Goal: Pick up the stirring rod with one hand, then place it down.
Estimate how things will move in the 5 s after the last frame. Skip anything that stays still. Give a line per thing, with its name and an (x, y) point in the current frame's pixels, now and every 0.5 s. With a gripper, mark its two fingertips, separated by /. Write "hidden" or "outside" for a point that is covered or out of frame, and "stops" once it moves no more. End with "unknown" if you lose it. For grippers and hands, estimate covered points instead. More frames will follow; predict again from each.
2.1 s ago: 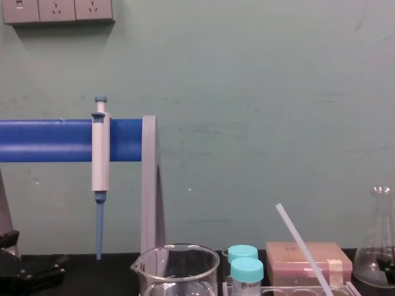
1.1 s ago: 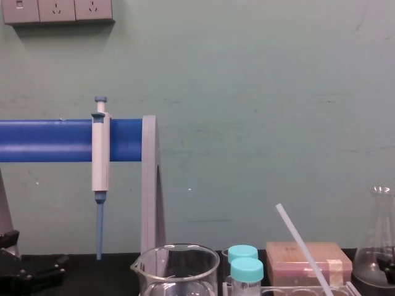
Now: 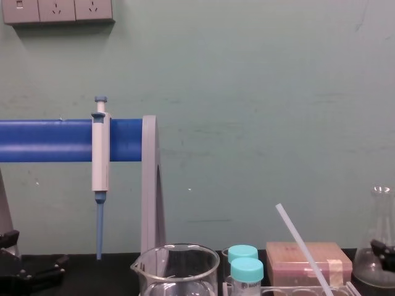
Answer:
white translucent stirring rod: (319, 276) (319, 276) (319, 276) (319, 276) (319, 276) (319, 276) (319, 276) (319, 276) (320, 276) (319, 267) (318, 252)
right black gripper: (373, 246)/(394, 212) (332, 222)/(372, 182) (298, 220)/(337, 186) (286, 223)/(321, 199) (280, 234)/(312, 216) (277, 243)/(308, 228) (276, 246)/(307, 231) (278, 245)/(304, 232) (286, 241)/(299, 234) (289, 230)/(297, 225) (289, 214)/(298, 209)

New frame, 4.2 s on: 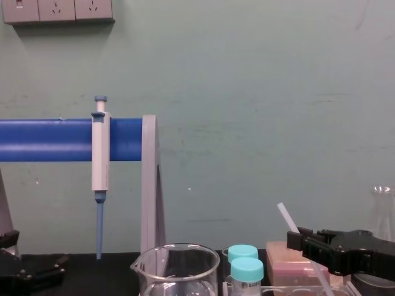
white translucent stirring rod: (320, 276) (319, 261) (318, 246) (317, 231) (333, 185) (348, 180) (352, 183) (352, 185) stops
right black gripper: (289, 240)/(297, 234) (289, 224)/(297, 218) (290, 208)/(298, 202) (290, 192)/(299, 186) (314, 142)/(324, 136) (333, 136)/(345, 130) (337, 138)/(349, 133) (337, 140)/(349, 135) stops

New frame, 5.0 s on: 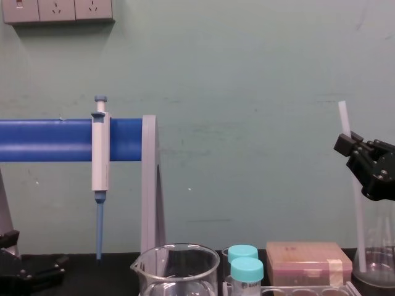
white translucent stirring rod: (352, 187) (352, 187) (352, 187) (352, 187) (352, 187) (351, 188) (343, 195) (338, 203) (336, 210) (335, 216) (333, 229)
right black gripper: (337, 142)/(349, 137) (337, 142)/(349, 137) (337, 142)/(349, 137) (337, 142)/(349, 137) (337, 142)/(349, 137) (335, 143)/(347, 138) (327, 150)/(339, 144) (321, 158)/(333, 152) (318, 165)/(330, 159) (316, 172)/(328, 167) (314, 185)/(325, 180)

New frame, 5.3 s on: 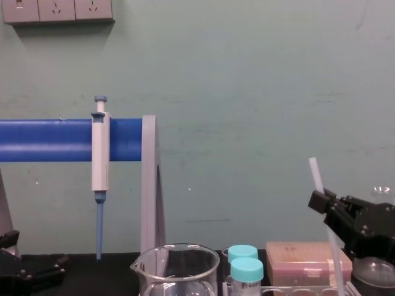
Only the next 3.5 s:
white translucent stirring rod: (331, 243) (330, 262) (330, 269) (325, 268) (317, 276) stops
right black gripper: (312, 199)/(323, 194) (308, 222)/(318, 216) (308, 230)/(318, 224) (302, 229)/(316, 220) (294, 231)/(320, 215) (303, 221)/(340, 201) (346, 202)/(388, 186) (372, 234)/(394, 212)

